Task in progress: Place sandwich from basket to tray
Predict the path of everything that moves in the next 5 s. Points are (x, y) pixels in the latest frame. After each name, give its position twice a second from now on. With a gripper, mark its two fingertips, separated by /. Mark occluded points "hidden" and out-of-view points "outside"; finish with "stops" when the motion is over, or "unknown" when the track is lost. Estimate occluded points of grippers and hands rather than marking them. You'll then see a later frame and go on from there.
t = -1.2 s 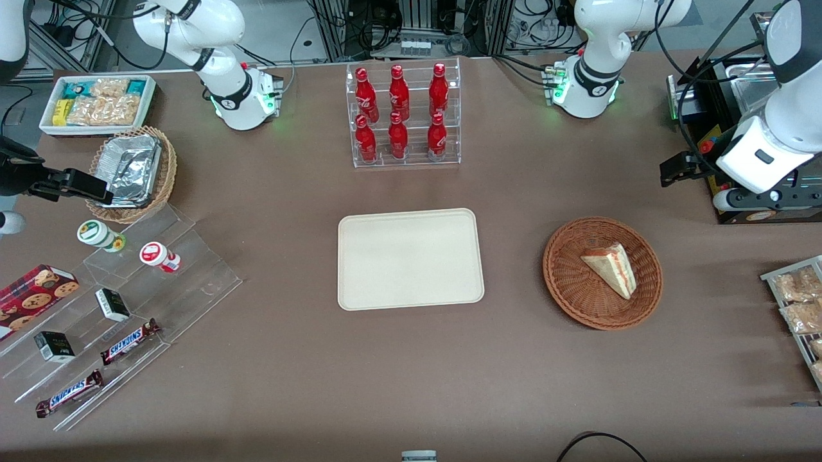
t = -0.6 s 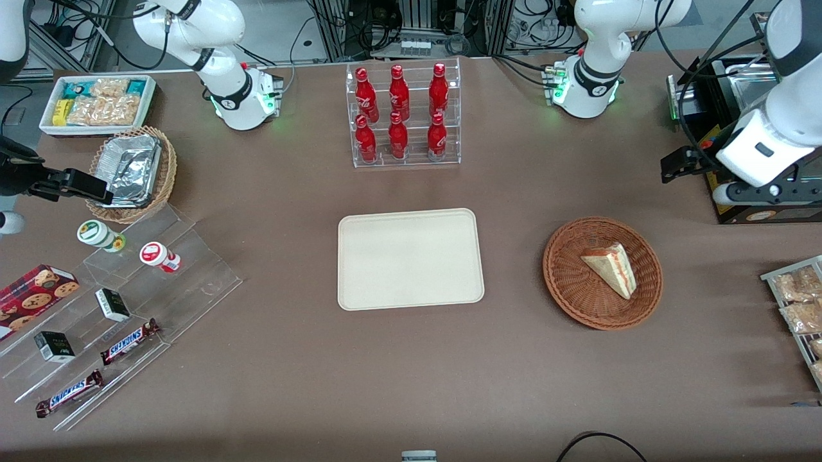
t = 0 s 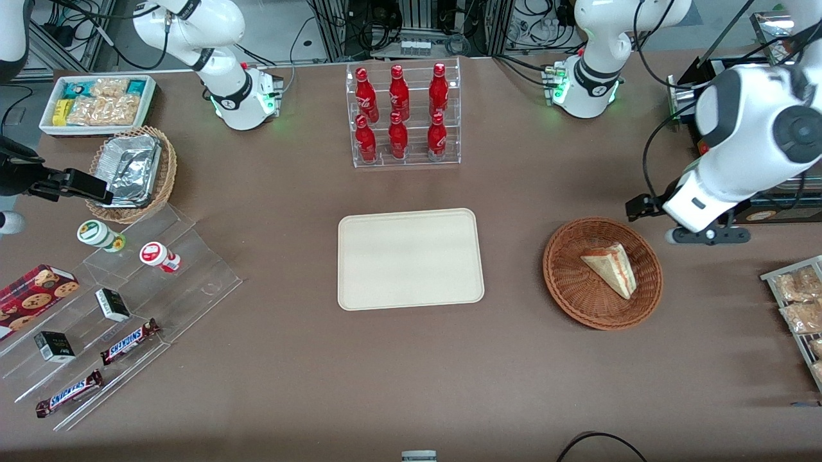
triangular sandwich: (611, 268) (611, 268) (611, 268) (611, 268) (611, 268) (611, 268) (606, 265) (589, 258) (527, 259) (457, 261) (436, 260)
gripper: (632, 217)/(674, 217) (614, 233)/(653, 232) (614, 247)/(648, 237) (612, 265)/(634, 242) (607, 269)/(628, 245) (604, 269)/(619, 251) (607, 258)/(614, 251) (591, 248)/(596, 245) (526, 241)/(532, 239) (455, 243)/(461, 242) (411, 249)/(416, 248)

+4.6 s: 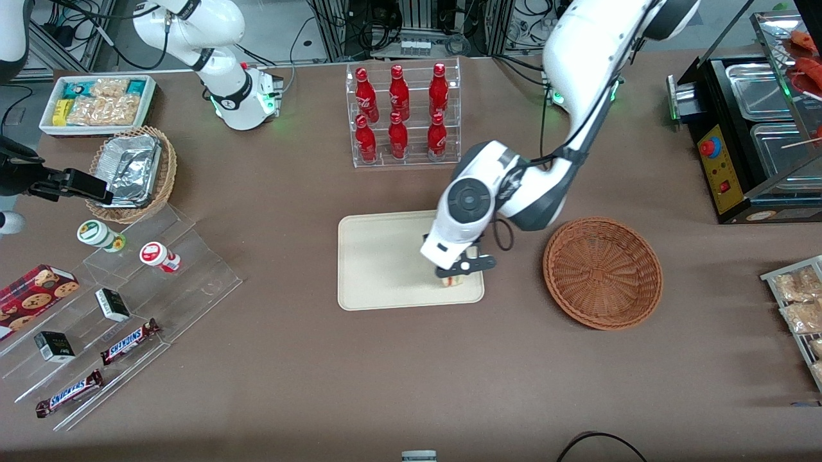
triangular sandwich: (447, 262) (434, 260) (421, 258) (409, 257) stops
gripper: (447, 244)/(453, 243) (408, 249)/(413, 248) (404, 247)/(410, 246) (405, 243)/(410, 242) (406, 244)/(412, 242) (394, 248)/(421, 240) (384, 238)/(420, 228) (392, 229)/(431, 221) (472, 255)/(513, 244) (562, 243)/(607, 239) (623, 213)/(670, 211)

